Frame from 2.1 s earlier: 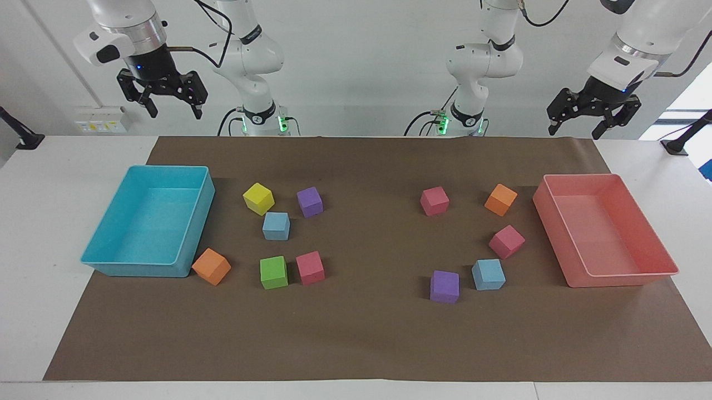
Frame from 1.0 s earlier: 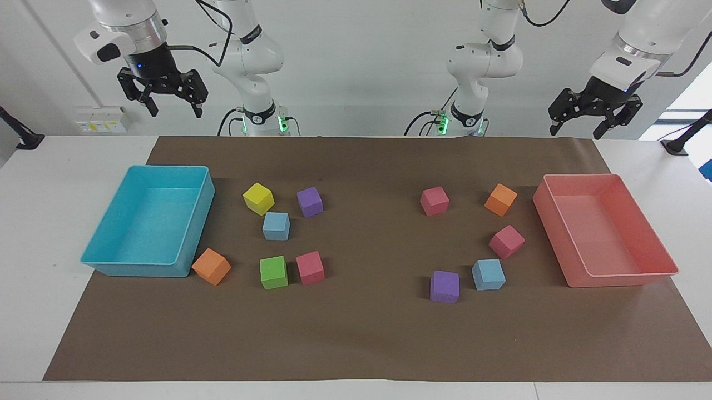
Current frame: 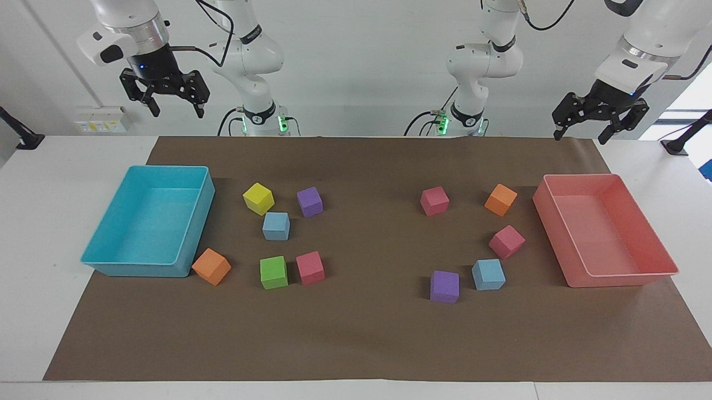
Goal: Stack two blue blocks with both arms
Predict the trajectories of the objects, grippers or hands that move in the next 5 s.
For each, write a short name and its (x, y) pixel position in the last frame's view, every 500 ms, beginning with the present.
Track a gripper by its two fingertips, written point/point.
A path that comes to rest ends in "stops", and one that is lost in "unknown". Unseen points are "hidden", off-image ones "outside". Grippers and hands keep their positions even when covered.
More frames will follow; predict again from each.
robot's left gripper: (560, 137)/(602, 140) (561, 138)/(602, 141) (558, 142)/(600, 145) (546, 165)/(585, 168) (531, 159)/(570, 163) (531, 159)/(569, 163) (533, 164)/(572, 168) (531, 175)/(570, 179) (533, 164)/(572, 168) stops
robot's right gripper: (158, 114)/(199, 115) (158, 113)/(199, 115) (166, 117)/(206, 117) (191, 147)/(229, 147) (219, 185)/(255, 184) (240, 210)/(273, 208) (258, 226)/(288, 224) (260, 229)/(289, 227) (262, 229)/(291, 228) (267, 230)/(286, 230) (264, 221)/(285, 220)

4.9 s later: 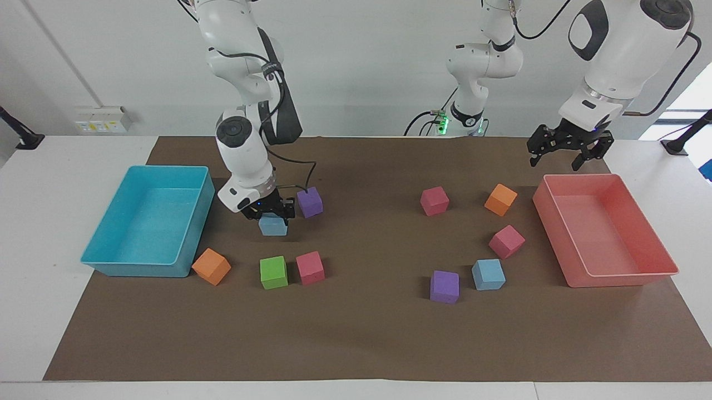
light blue block: (273, 221) (293, 209) (317, 208) (359, 219) (376, 223) stops
robot's left gripper: (536, 164)/(575, 167) (535, 163)/(574, 167) (536, 163)/(575, 166) (536, 166)/(575, 169) (534, 183)/(573, 186) (518, 213)/(557, 216) (488, 247)/(525, 249) (484, 267)/(520, 269) (477, 273)/(511, 275) (472, 278)/(504, 280) (472, 279)/(503, 279)
robot's right gripper: (265, 225)/(285, 224) (279, 209)/(301, 209) (322, 213)/(344, 213) (357, 222)/(377, 224) (366, 228)/(386, 227) (366, 229)/(386, 228) (366, 229)/(385, 228) (366, 231)/(384, 229) (361, 229)/(389, 227) (362, 223)/(393, 219) (342, 208)/(375, 206)

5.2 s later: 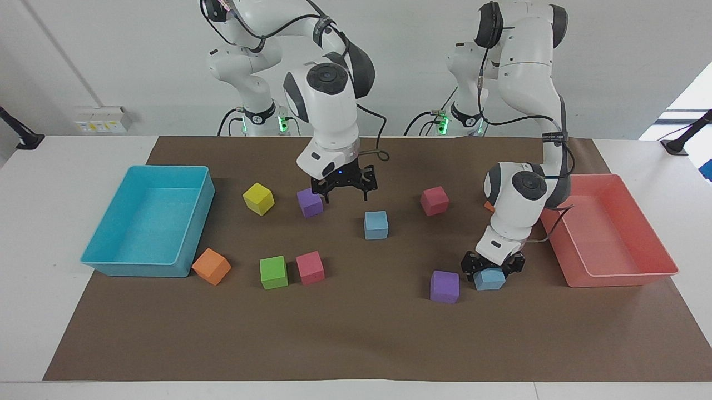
light blue block: (488, 274) (488, 274) (490, 274) (478, 264) (443, 247) (403, 231) (385, 221) (380, 218) stops
robot's left gripper: (471, 279)/(502, 279) (472, 279)/(503, 278) (479, 279)/(498, 278) (475, 265)/(495, 264) (431, 251)/(450, 250) (391, 235)/(411, 234) (372, 225)/(391, 224) (369, 222)/(388, 221) stops
robot's right gripper: (330, 202)/(364, 199) (312, 207)/(344, 203) (312, 220)/(340, 212) (327, 228)/(350, 223) (341, 230)/(349, 228) (346, 234)/(346, 234) stops

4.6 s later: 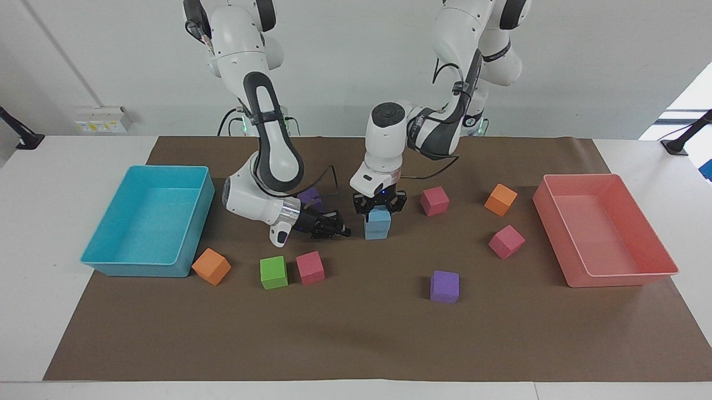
robot's left gripper: (368, 221)/(386, 220) (366, 220)/(384, 219) (366, 219)/(385, 218) (367, 219)/(385, 218) (365, 219)/(388, 217) (362, 213)/(393, 212) (395, 203)/(429, 202) (452, 199)/(488, 200) (498, 170)/(536, 174) (534, 167)/(574, 172) (535, 169)/(574, 173)
robot's right gripper: (349, 234)/(349, 234) (349, 234)/(349, 234) (349, 234)/(349, 234) (349, 234)/(349, 234) (349, 234)/(349, 234) (349, 234)/(349, 234) (349, 234)/(349, 234) (342, 234)/(352, 228) (310, 234)/(333, 222) (272, 230)/(303, 223) (239, 218)/(273, 215)

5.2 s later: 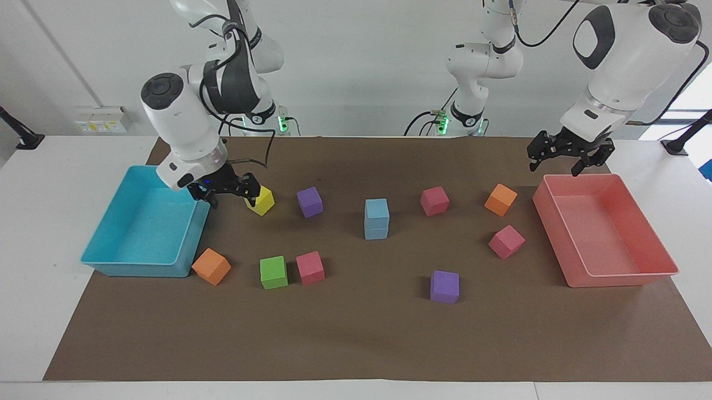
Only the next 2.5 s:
robot's left gripper: (535, 168)/(574, 173) (543, 167)/(581, 171) (547, 162)/(587, 164) (548, 156)/(587, 158) stops
robot's right gripper: (219, 207)/(254, 205) (182, 187)/(218, 189) (161, 150)/(202, 152) (156, 131)/(198, 133) (147, 123)/(189, 125) (147, 118)/(190, 119)

